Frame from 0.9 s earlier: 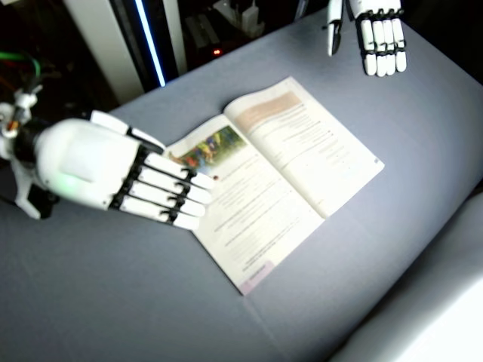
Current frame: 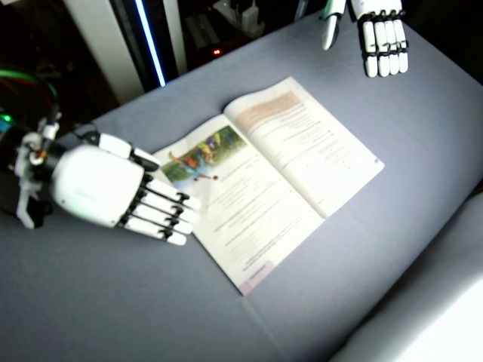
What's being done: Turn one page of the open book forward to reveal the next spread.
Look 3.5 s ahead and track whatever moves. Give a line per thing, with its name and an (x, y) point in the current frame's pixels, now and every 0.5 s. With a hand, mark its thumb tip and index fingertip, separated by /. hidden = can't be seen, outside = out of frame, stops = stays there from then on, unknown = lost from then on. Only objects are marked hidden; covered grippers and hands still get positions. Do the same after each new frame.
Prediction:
printed book page: (232, 199) (238, 196) (244, 193) (267, 176) (295, 155) (305, 147) stops
left robot hand: (160, 164)/(200, 204) (170, 160)/(210, 198) (181, 155)/(219, 192) (205, 139)/(248, 174) (237, 116)/(282, 143) (260, 97)/(292, 109) (273, 59)/(296, 65) (285, 14)/(305, 19)
right robot hand: (325, 49)/(372, 76) (325, 50)/(371, 77) (324, 51)/(370, 79) (324, 51)/(370, 79) (329, 48)/(378, 74) (338, 41)/(393, 64) (344, 39)/(400, 62) (347, 40)/(403, 62)

